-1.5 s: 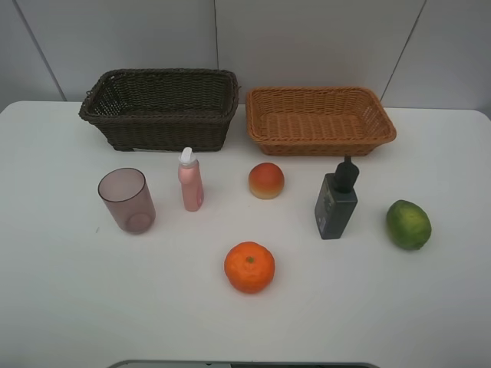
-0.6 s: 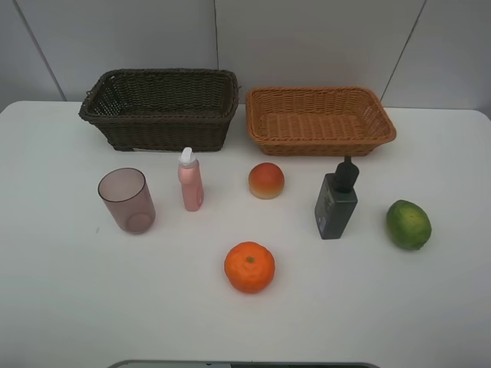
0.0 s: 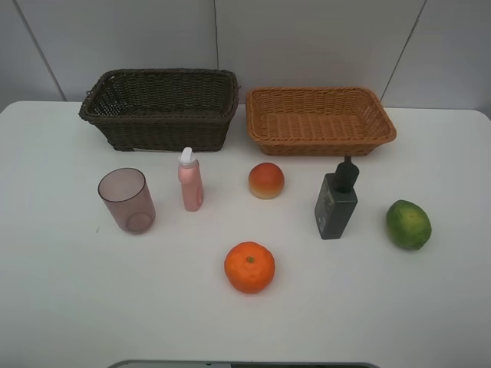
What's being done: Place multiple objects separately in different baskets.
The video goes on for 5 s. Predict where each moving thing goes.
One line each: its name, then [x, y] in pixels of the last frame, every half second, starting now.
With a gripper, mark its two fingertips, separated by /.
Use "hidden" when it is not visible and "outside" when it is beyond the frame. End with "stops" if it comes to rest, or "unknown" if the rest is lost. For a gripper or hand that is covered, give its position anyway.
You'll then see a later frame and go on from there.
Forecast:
black robot gripper: outside outside outside [414, 68]/[486, 71] [363, 97]/[427, 99] [404, 137]/[473, 135] [401, 175]/[465, 175] [387, 215]/[445, 217] [379, 230]/[435, 231] [384, 235]/[427, 234] [385, 235]/[426, 234]

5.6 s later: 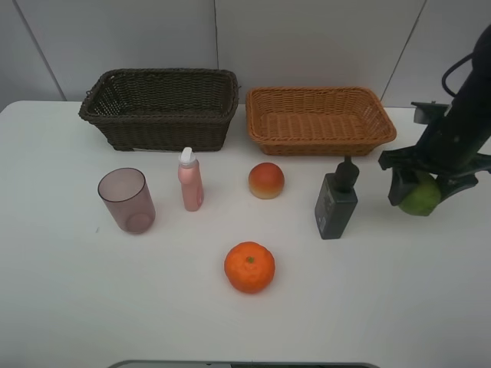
green fruit: [419, 192] [398, 134] [333, 104] [306, 105] [299, 109] [294, 113] [294, 114] [297, 114] [301, 114] stops
black robot gripper: [393, 204]/[437, 202] [374, 146]/[416, 144] [314, 115]/[348, 113] [289, 115]/[319, 112] [283, 107]/[319, 105] [279, 96]/[325, 93] [284, 108]/[337, 105] [298, 138]/[354, 136] [311, 169]/[372, 167] [312, 190]/[372, 187] [318, 196]/[360, 193]

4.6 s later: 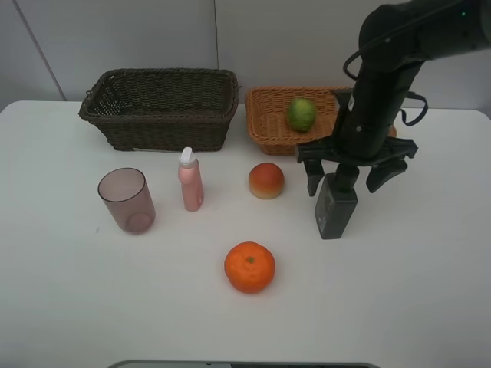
dark square bottle: [337, 201] [337, 201] [337, 201] [336, 198] [305, 127] [249, 86] [192, 46] [194, 81] [195, 93] [196, 107] [196, 108]
black robot gripper: [311, 195]/[371, 191] [321, 196]/[356, 194] [325, 197]/[350, 195] [324, 194]/[349, 192] [292, 120]/[320, 117] [237, 83]/[262, 79] [181, 45]/[204, 42] [183, 83]/[205, 81] [182, 91]/[210, 89] [181, 87]/[226, 84] [198, 81]/[245, 79]

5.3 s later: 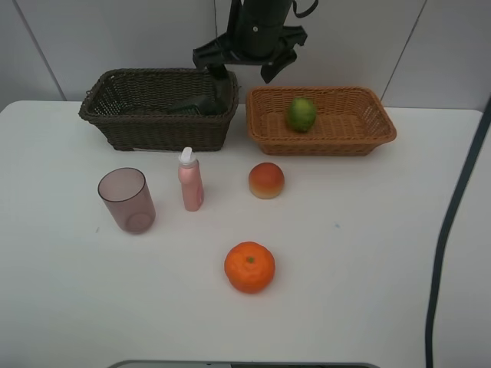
red-yellow peach: [266, 181] [266, 181] [266, 181] [266, 181] [266, 181] [266, 181] [266, 181] [267, 181] [267, 181] [274, 175] [282, 170]
black robot gripper: [219, 83]/[266, 82] [257, 168]/[297, 141] [262, 199]/[309, 180] [239, 172]/[290, 173] [239, 169]/[288, 172] [240, 175]/[289, 175] [241, 179]/[289, 178] [244, 180]/[287, 179] [249, 182]/[285, 180] [256, 179]/[293, 175] [263, 175]/[301, 169]

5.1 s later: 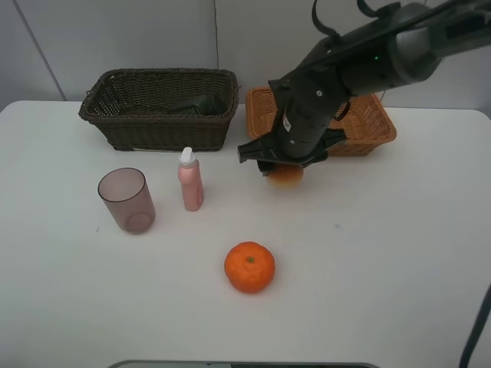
red-yellow peach: [284, 169] [310, 153] [337, 137] [353, 114] [351, 100] [344, 100] [339, 106] [334, 116] [335, 124] [337, 127] [337, 127]
black robot gripper: [265, 174]/[303, 168] [290, 161]/[331, 151] [315, 147]/[359, 135] [331, 122]/[375, 113] [330, 105]/[372, 99] [324, 103]/[363, 99] [323, 108]/[357, 105] [319, 113]/[354, 113] [318, 109]/[359, 109] [307, 118]/[352, 110] [276, 155]/[322, 131]

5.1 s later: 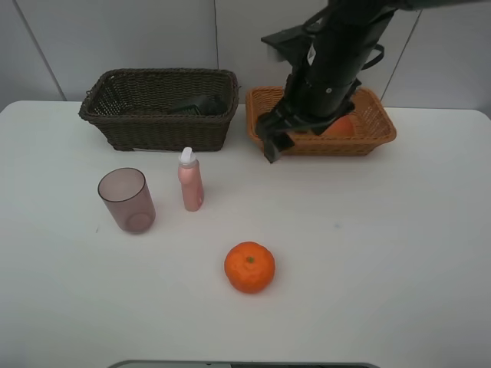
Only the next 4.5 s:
black robot gripper: [272, 161]/[318, 134] [251, 210]/[268, 174] [262, 250]/[259, 209] [268, 272]/[255, 228] [265, 283]/[250, 237] [265, 294]/[249, 245] [264, 295]/[248, 249] [262, 294]/[248, 252] [262, 294]/[248, 252] [252, 286]/[245, 243]

